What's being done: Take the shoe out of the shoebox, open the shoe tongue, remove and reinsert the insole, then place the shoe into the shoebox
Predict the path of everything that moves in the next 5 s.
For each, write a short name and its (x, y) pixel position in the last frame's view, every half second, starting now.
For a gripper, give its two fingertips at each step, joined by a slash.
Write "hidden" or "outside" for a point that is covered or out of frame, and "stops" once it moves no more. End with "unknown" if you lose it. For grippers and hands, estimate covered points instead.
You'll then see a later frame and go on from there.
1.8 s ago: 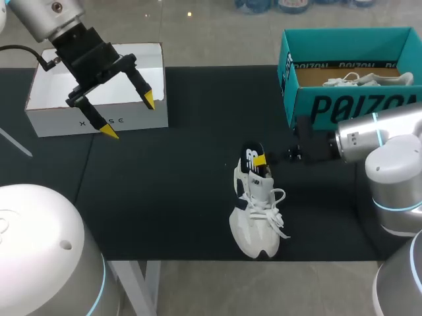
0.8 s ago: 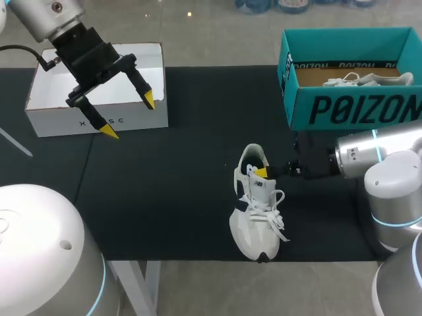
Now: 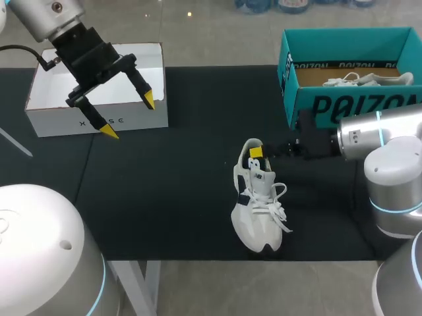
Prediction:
robot's right gripper: (251, 155)/(260, 155) (254, 150)/(270, 150) (241, 153)/(263, 151) (237, 146)/(259, 144) (255, 152)/(256, 152) (252, 162)/(252, 162) (251, 176)/(251, 176) (252, 168)/(252, 168) (257, 167)/(257, 167) (256, 168)/(256, 168) (259, 162)/(259, 162)

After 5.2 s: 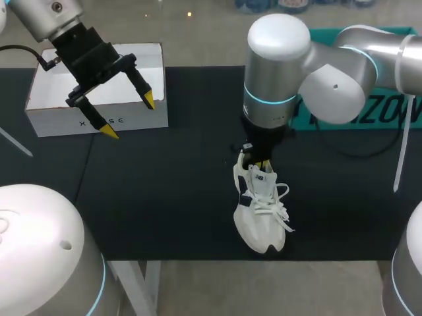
robot's right gripper: (259, 165)/(259, 165) (260, 176)/(260, 176) (255, 181)/(268, 179) (247, 182)/(266, 177) (240, 178)/(267, 172) (238, 158)/(268, 151) (239, 153)/(272, 145) (254, 158)/(266, 155) (257, 166)/(257, 166) (256, 182)/(256, 182) (255, 182)/(255, 182)

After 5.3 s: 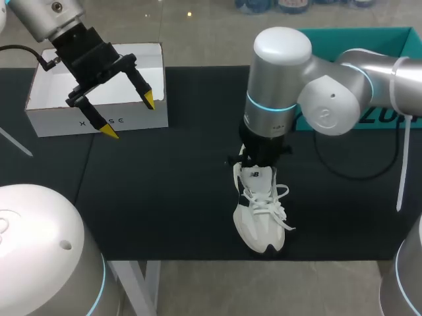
robot's right gripper: (249, 183)/(260, 181) (241, 184)/(266, 179) (236, 176)/(267, 169) (235, 173)/(266, 165) (234, 165)/(265, 157) (242, 160)/(276, 151) (260, 181)/(274, 177) (261, 187)/(261, 187) (258, 186)/(258, 186) (254, 172)/(254, 172) (258, 171)/(264, 163)

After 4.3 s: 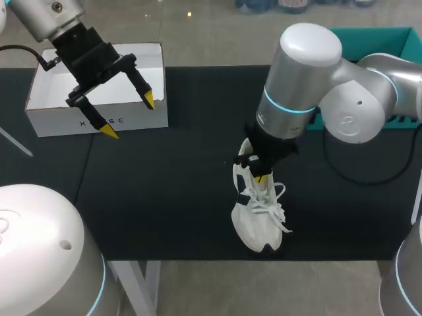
white sneaker: (256, 197) (256, 197) (256, 197) (256, 197) (256, 197) (256, 197) (256, 197) (256, 197) (256, 197) (261, 197) (264, 182)
black insole with white print: hidden hidden hidden hidden (255, 198) (255, 198) (255, 198) (255, 198) (255, 198) (260, 198) (263, 184)
robot's right gripper: (256, 181)/(256, 181) (257, 167)/(259, 166) (252, 174)/(265, 157) (251, 174)/(262, 150) (267, 164)/(265, 135) (254, 148)/(256, 123) (254, 154)/(254, 129) (253, 158)/(253, 134) (253, 157)/(253, 134) (253, 150)/(253, 143) (252, 147)/(252, 144)

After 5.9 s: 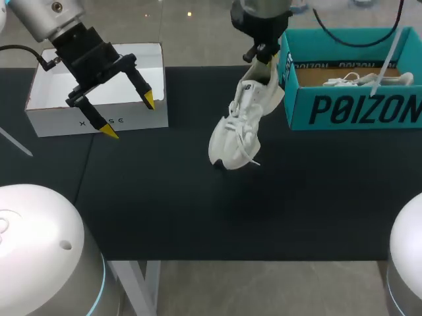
white sneaker: (246, 117) (258, 90) (263, 81) (293, 62) (332, 52) (340, 49) (343, 48) (355, 42) (357, 45) (355, 51) (354, 57)
robot's right gripper: (268, 65)/(270, 62) (288, 42)/(290, 40) (287, 42)/(290, 40) (335, 17)/(338, 16) (384, 23)/(388, 22) (387, 24)/(390, 23) (390, 20)/(393, 20) (404, 21)/(407, 21) (409, 27)/(412, 27) (406, 35)/(408, 35) (398, 43)/(401, 43)

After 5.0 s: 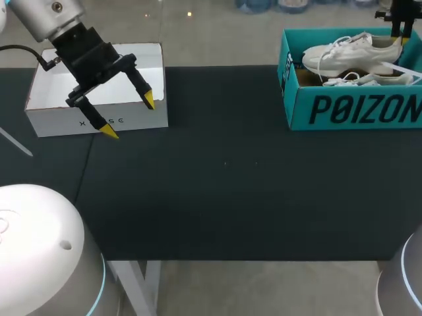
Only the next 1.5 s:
white sneaker: (353, 57) (352, 61) (350, 65) (349, 68)
robot's right gripper: (398, 44)/(401, 44) (393, 57)/(396, 57) (389, 59)/(399, 60) (388, 42)/(418, 46)

